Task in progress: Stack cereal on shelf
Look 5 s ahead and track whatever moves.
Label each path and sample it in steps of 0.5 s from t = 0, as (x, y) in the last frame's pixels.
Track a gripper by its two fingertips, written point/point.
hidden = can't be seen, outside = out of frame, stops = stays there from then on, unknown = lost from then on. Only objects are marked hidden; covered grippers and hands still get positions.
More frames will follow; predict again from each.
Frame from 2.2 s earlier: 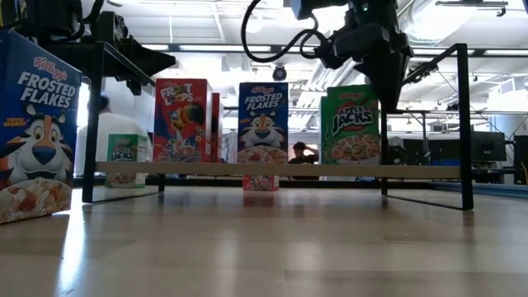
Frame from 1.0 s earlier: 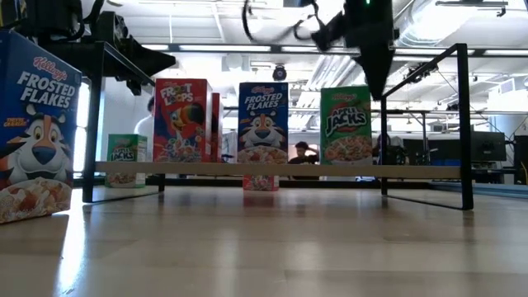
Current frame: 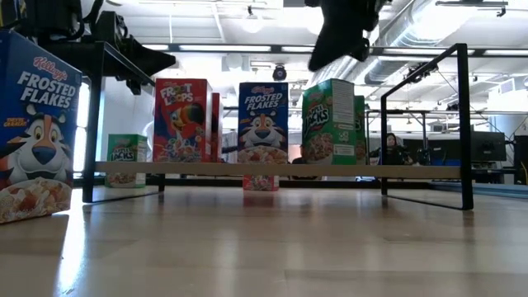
green Apple Jacks box: (329, 123) (331, 124) (332, 124) (333, 124) (334, 124) (337, 124) (341, 124) stops
robot's right gripper: (310, 73)/(310, 73) (323, 100)/(323, 100) (324, 114)/(324, 114) (339, 113)/(339, 113) (336, 63)/(336, 63) (317, 80)/(317, 80) (297, 88)/(297, 88) (309, 95)/(309, 95) (352, 74)/(352, 74) (345, 90)/(345, 90) (323, 113)/(323, 113)

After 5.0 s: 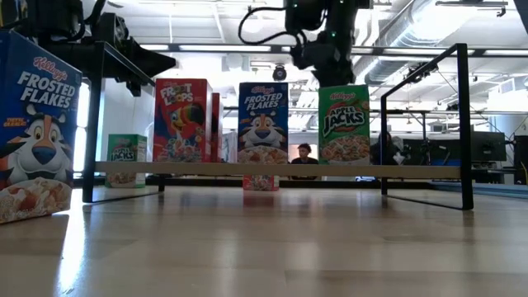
robot's left gripper: (177, 62)/(177, 62) (177, 62)/(177, 62) (177, 63)/(177, 63) (177, 63)/(177, 63) (177, 64)/(177, 64) (177, 64)/(177, 64) (178, 58)/(178, 58) (190, 49)/(190, 49) (179, 87)/(179, 87) (177, 93)/(177, 93) (169, 95)/(169, 95)
robot's right gripper: (323, 113)/(323, 113) (316, 107)/(316, 107) (315, 84)/(315, 84) (314, 67)/(314, 67) (310, 89)/(310, 89) (313, 91)/(313, 91) (306, 60)/(306, 60) (329, 44)/(329, 44) (338, 62)/(338, 62) stops

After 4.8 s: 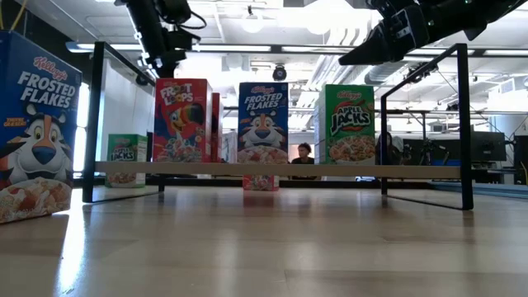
green Apple Jacks box: (126, 161) (126, 161) (126, 161) (126, 161) (126, 161) (126, 161) (126, 161) (127, 161) (128, 161) (129, 160) (124, 130)
robot's left gripper: (173, 93)/(173, 93) (160, 98)/(161, 98) (158, 98)/(160, 99) (152, 102)/(155, 100) (157, 106)/(156, 105) (152, 113)/(144, 114) (143, 125)/(136, 125) (141, 133)/(133, 135) (141, 139)/(134, 140) (140, 138)/(136, 139) (135, 114)/(131, 115)

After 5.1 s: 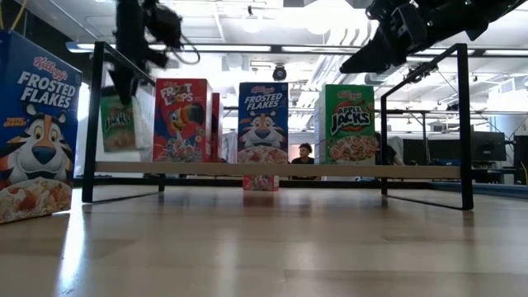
green Apple Jacks box: (123, 123) (154, 59) (183, 59) (195, 46) (197, 45) (200, 43) (203, 42) (200, 30) (207, 13) (265, 2) (329, 31)
red Froot Loops box: (199, 128) (199, 128) (203, 128) (210, 127) stops
robot's left gripper: (131, 103)/(127, 104) (154, 42)/(152, 38) (184, 39)/(181, 34) (194, 26)/(191, 19) (194, 26)/(191, 20) (196, 24)/(192, 16) (202, 19)/(199, 11) (205, 14)/(202, 6) outside outside outside
robot's right gripper: (341, 65)/(339, 70) (317, 32)/(313, 50) (246, 18)/(249, 39) (207, 1)/(214, 26) (201, 11)/(211, 34) (203, 10)/(213, 33) (204, 6)/(210, 29) (205, 5)/(208, 20) outside outside outside/(338, 10)

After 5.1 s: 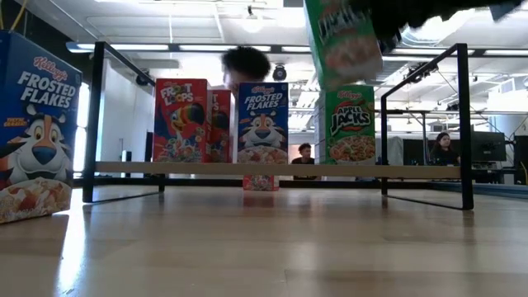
green Apple Jacks box: (342, 39) (346, 62) (354, 64) (347, 101) (337, 132) (337, 132) (337, 132) (324, 116) (311, 100) (309, 105) (317, 111)
robot's right gripper: (350, 8)/(343, 25) (355, 40)/(349, 55) (346, 25)/(340, 43) (312, 79)/(312, 91) (306, 96)/(308, 109) (283, 91)/(289, 103) (285, 123)/(289, 129) (270, 93)/(272, 99) (273, 42)/(274, 50) (290, 55)/(292, 65) (295, 75)/(300, 86)

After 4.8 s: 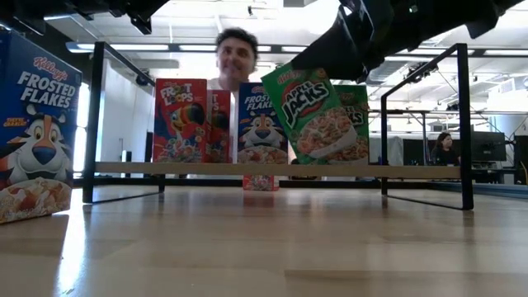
green Apple Jacks box: (309, 111) (328, 111) (340, 111) (340, 111) (340, 111) (340, 111) (343, 114) (347, 116) stops
robot's left gripper: outside outside outside outside outside outside outside outside outside outside (184, 9)/outside
robot's right gripper: (293, 65)/(296, 74) (304, 71)/(309, 81) (305, 58)/(310, 74) (305, 72)/(310, 89) (323, 57)/(332, 74) (330, 75)/(338, 89) (337, 87)/(339, 96) (351, 90)/(346, 94) (351, 90)/(345, 93) (349, 79)/(344, 84) (342, 47)/(338, 54)

